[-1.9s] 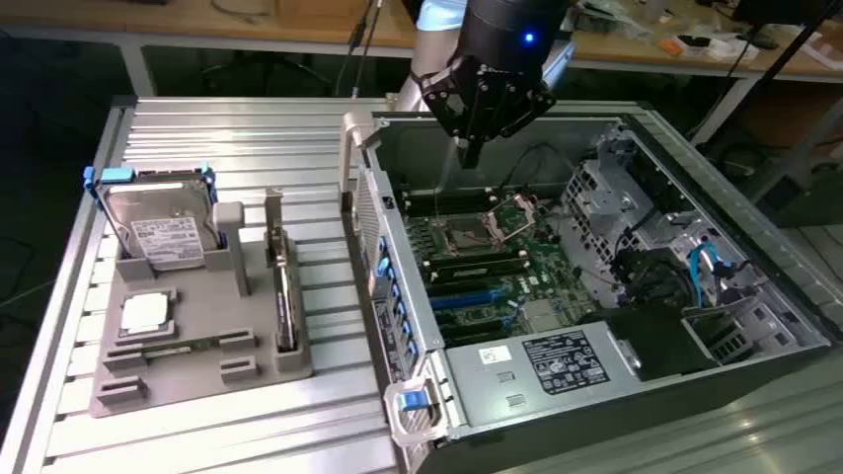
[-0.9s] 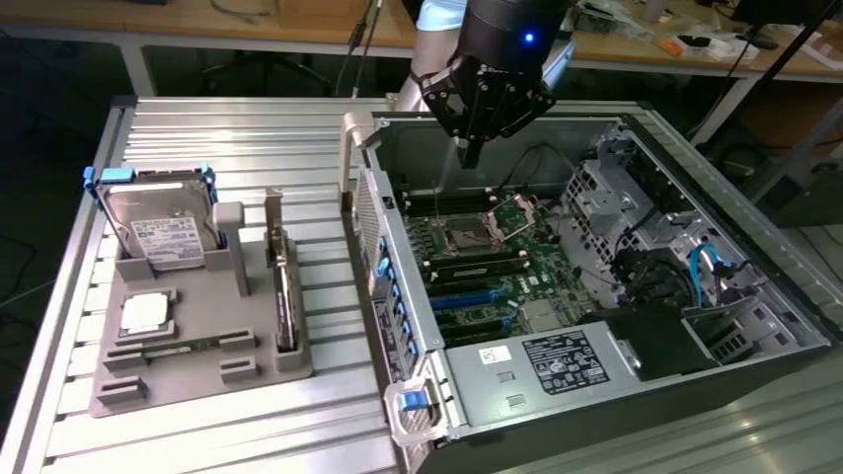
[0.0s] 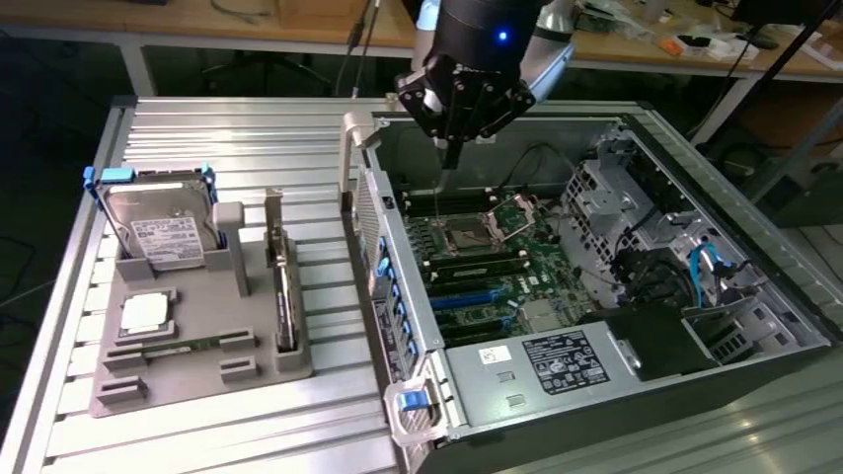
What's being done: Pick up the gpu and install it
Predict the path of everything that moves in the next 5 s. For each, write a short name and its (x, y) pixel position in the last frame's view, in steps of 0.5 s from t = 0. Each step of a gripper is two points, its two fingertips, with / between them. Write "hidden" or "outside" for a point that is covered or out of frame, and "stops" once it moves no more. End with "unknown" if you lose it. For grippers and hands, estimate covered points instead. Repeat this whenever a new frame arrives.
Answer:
gripper: (450, 161)/(450, 161) (436, 162)/(435, 162) (427, 162)/(426, 162) (420, 162)/(419, 162) (410, 163)/(410, 163) (401, 163)/(401, 163) (392, 163)/(392, 164) (382, 164)/(382, 164) (372, 164)/(371, 164) (360, 165)/(360, 165) (342, 165)/(342, 165)

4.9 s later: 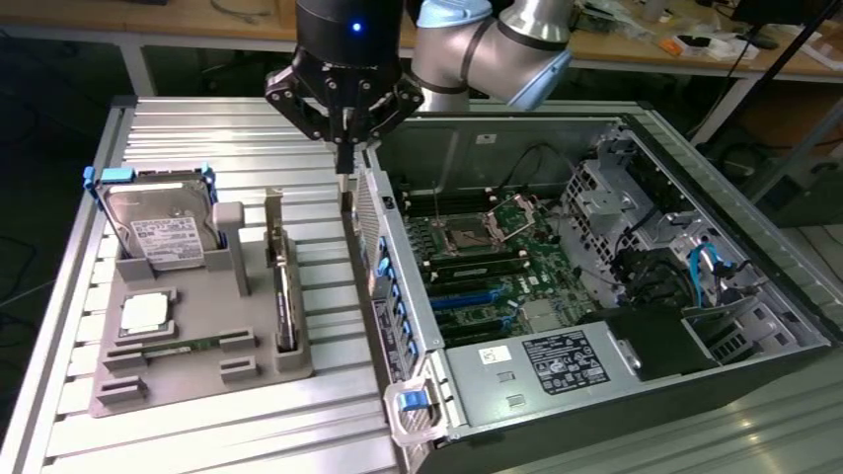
gripper: (346, 165)/(346, 165) (334, 166)/(333, 166) (324, 166)/(324, 166) (315, 167)/(314, 167) (301, 167)/(300, 167) (294, 167)/(293, 167) (287, 168)/(286, 168) (278, 168)/(278, 168) stops

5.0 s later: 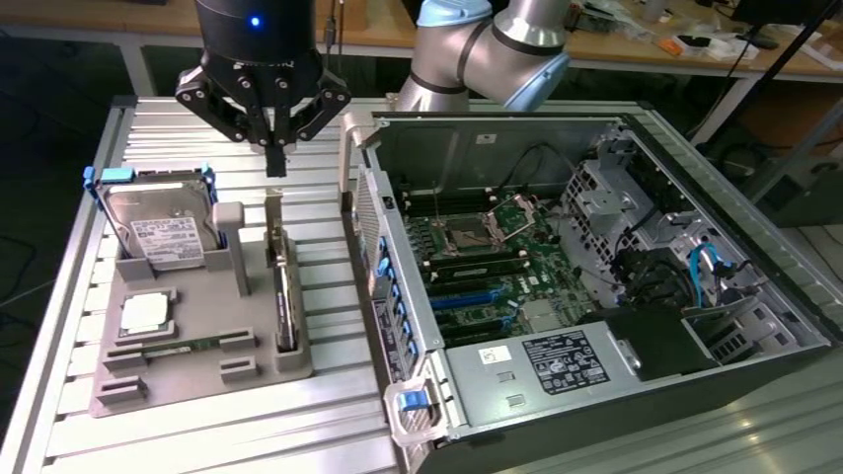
gripper: (277, 168)/(277, 168) (295, 167)/(259, 168) (299, 166)/(255, 168) (299, 166)/(255, 168) (299, 166)/(255, 168) (299, 167)/(255, 169) (299, 176)/(256, 178) (299, 185)/(257, 187) (299, 196)/(258, 198) (300, 207)/(259, 209) (301, 219)/(261, 221)

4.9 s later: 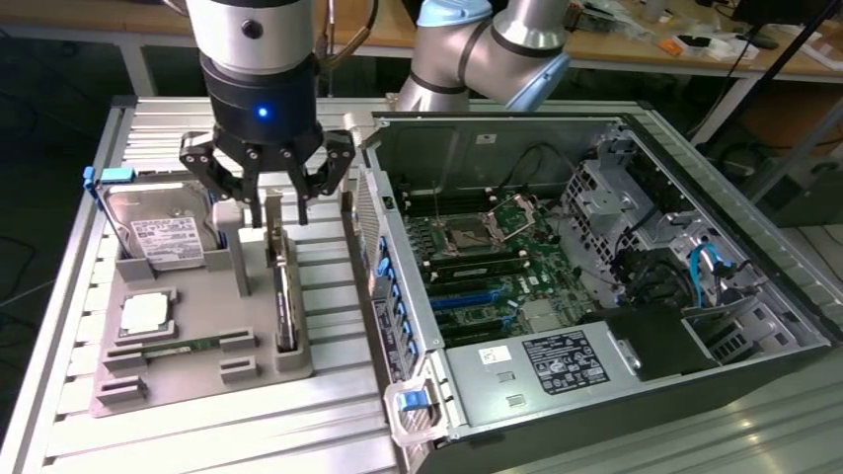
gripper: (301, 217)/(260, 219) (302, 228)/(261, 230) (302, 237)/(262, 240) (303, 247)/(264, 250) (303, 255)/(264, 258) (303, 261)/(265, 265) (301, 267)/(263, 270) (297, 272)/(260, 276) (297, 277)/(260, 281) (302, 283)/(265, 287) (303, 286)/(267, 290)

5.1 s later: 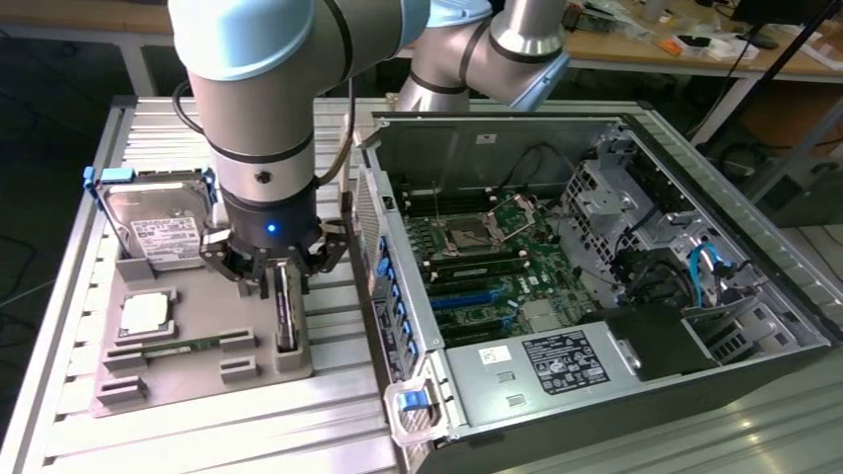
graphics card: (283, 283) (283, 283) (283, 283) (283, 283) (283, 283) (283, 282) (282, 278) (282, 273) (281, 269) stops
gripper: (303, 286)/(267, 290) (295, 288)/(275, 290) (293, 288)/(277, 290) (293, 288)/(277, 290) (293, 288)/(277, 290) (293, 286)/(277, 288) (292, 281)/(276, 282) (292, 273)/(275, 275) (291, 266)/(274, 268) stops

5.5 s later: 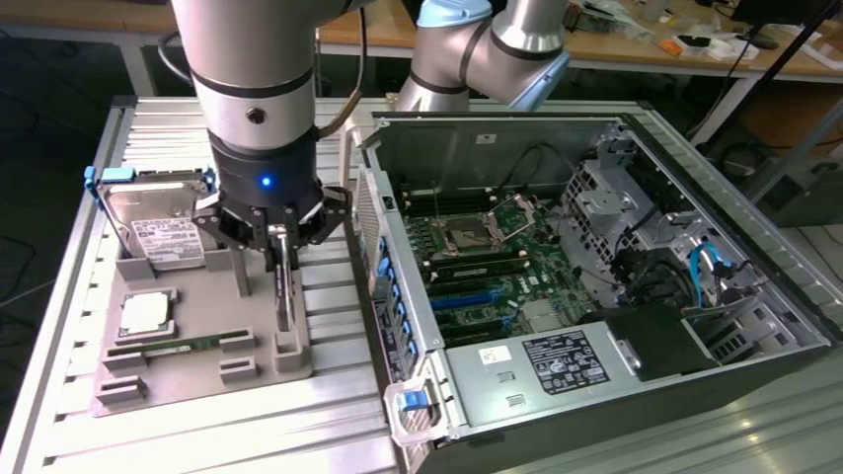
graphics card: (281, 262) (280, 252) (279, 242) (278, 231) (277, 216) (278, 202) (279, 191) (281, 179) (290, 172) (310, 172) (331, 171)
gripper: (291, 261)/(274, 263) (290, 250)/(272, 252) (289, 238)/(271, 239) (288, 224)/(269, 225) (288, 211)/(268, 213) (287, 196)/(266, 197) (285, 177)/(264, 178) (285, 166)/(263, 167) (304, 165)/(282, 166) (331, 164)/(311, 165) (342, 164)/(321, 165)

